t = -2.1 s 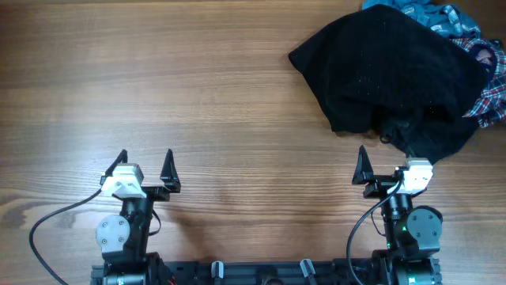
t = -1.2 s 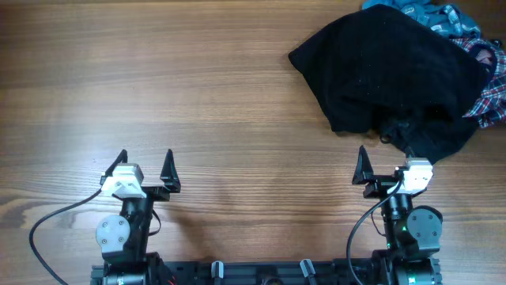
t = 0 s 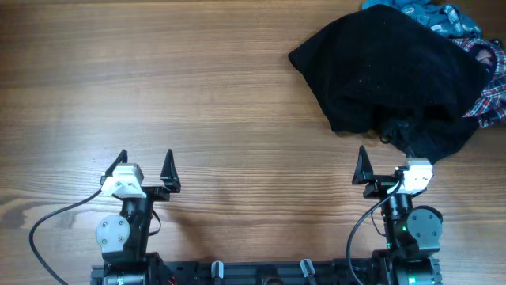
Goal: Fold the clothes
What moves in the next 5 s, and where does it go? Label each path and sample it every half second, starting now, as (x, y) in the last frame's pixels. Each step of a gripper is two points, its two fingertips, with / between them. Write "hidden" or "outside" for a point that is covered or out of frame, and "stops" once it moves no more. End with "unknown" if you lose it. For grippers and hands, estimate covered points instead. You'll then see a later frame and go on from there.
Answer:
robot's left gripper: (124, 151)/(166, 150) (124, 151)/(166, 150) (124, 151)/(166, 150) (124, 151)/(166, 150) (124, 151)/(166, 150) (127, 150)/(168, 150) (155, 141)/(191, 150) (184, 78)/(206, 84) (200, 80)/(220, 84) (207, 72)/(239, 78) (195, 69)/(233, 72)
robot's right gripper: (363, 147)/(405, 147) (363, 146)/(406, 147) (357, 148)/(397, 148) (364, 105)/(407, 108) (344, 85)/(385, 81) (379, 80)/(424, 87) (408, 76)/(455, 89) (432, 76)/(471, 96) (455, 77)/(483, 106) (448, 70)/(459, 105) (430, 66)/(447, 95)

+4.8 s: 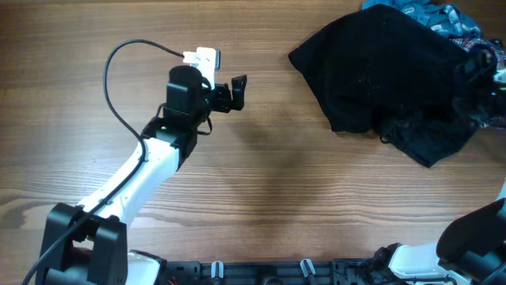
black shorts: (386, 70) (386, 70) (386, 70) (384, 69) (372, 62) (305, 50) (253, 48) (241, 47) (241, 41) (239, 46) (238, 50)
robot's left gripper: (206, 70)/(242, 75) (191, 70)/(228, 71) (190, 72)/(228, 74) (190, 73)/(228, 74) (190, 73)/(228, 74) (144, 68)/(184, 60) (128, 83)/(168, 71) (145, 89)/(182, 81) (142, 86)/(159, 71) (152, 72)/(163, 63) (175, 58)/(187, 53)
robot's right gripper: (439, 62)/(449, 98) (437, 74)/(466, 93) (408, 76)/(444, 77) (413, 90)/(414, 90) (397, 39)/(398, 39) outside outside outside outside outside outside

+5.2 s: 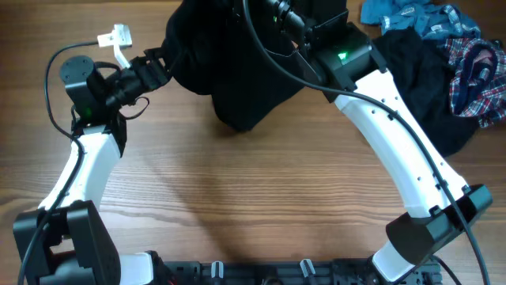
black shorts: (237, 51) (231, 55) (219, 63) (209, 70) (185, 74) (139, 79) stops
robot's left gripper: (173, 52)/(184, 48) (173, 46)/(173, 46) (136, 41)/(136, 41) (114, 19)/(114, 19) (77, 9)/(77, 9) (69, 5)/(69, 4) stops
robot's right gripper: outside outside (254, 1)/(254, 1) (270, 25)/(270, 25) (311, 43)/(324, 37) (280, 66)/(301, 55) (236, 108)/(256, 110) (210, 128)/(229, 135) (207, 119)/(226, 126) (205, 116)/(220, 123) (207, 117)/(209, 118)

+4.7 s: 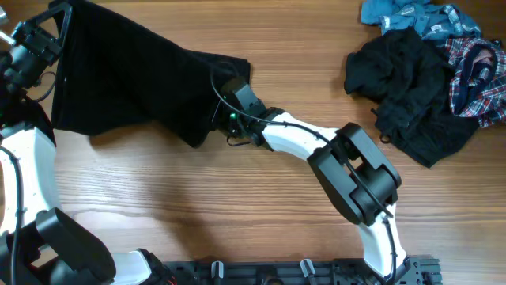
black shorts: (139, 79) (139, 79) (159, 65) (174, 52) (177, 41) (189, 37) (207, 38) (229, 20) (232, 35) (222, 44) (218, 42)
robot's left gripper: (66, 5)/(66, 5) (66, 5)/(66, 5) (67, 8)/(67, 8) (45, 0)/(45, 0) outside outside outside outside outside (109, 7)/(109, 7) outside
robot's right gripper: (204, 115)/(215, 121) (205, 116)/(206, 116) (233, 69)/(233, 69) outside outside outside outside outside outside (336, 5)/(336, 5) outside

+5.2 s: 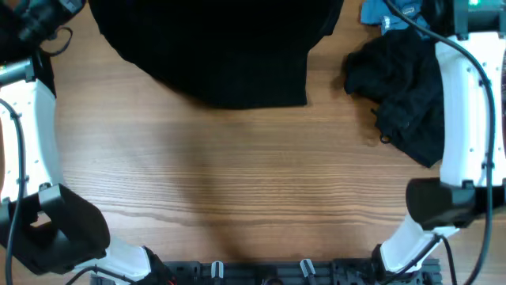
black shorts: (220, 40) (224, 71) (227, 98) (229, 108) (229, 100) (227, 103) stops
robot's left gripper: outside outside (83, 56)/(83, 56) (86, 64)/(87, 64) (98, 43)/(98, 43) (103, 27)/(112, 23) (99, 30)/(123, 19) (103, 32)/(138, 19) stops
robot's right gripper: outside outside (400, 43)/(401, 43) (378, 44)/(378, 43) (347, 15)/(348, 14) outside (319, 5)/outside (304, 18)/(334, 10) (292, 35)/(316, 36) (289, 35)/(308, 38) (292, 36)/(304, 39)

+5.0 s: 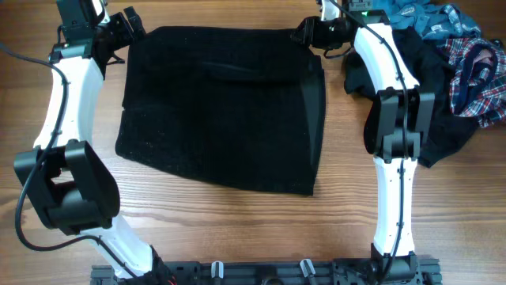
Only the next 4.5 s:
robot's left gripper: (103, 32)/(139, 19) (103, 33)/(139, 20) (103, 33)/(139, 20) (103, 33)/(139, 20) (105, 39)/(140, 26) (105, 68)/(142, 54) (103, 85)/(143, 70) (103, 122)/(141, 97) (98, 153)/(128, 122) (118, 152)/(143, 126)
robot's right gripper: (292, 36)/(304, 39) (293, 40)/(295, 40) (295, 23)/(295, 23) outside (302, 24)/(327, 30) (321, 35)/(353, 42) (300, 62)/(334, 64) (326, 69)/(369, 73) (317, 134)/(353, 143) (302, 161)/(331, 164)

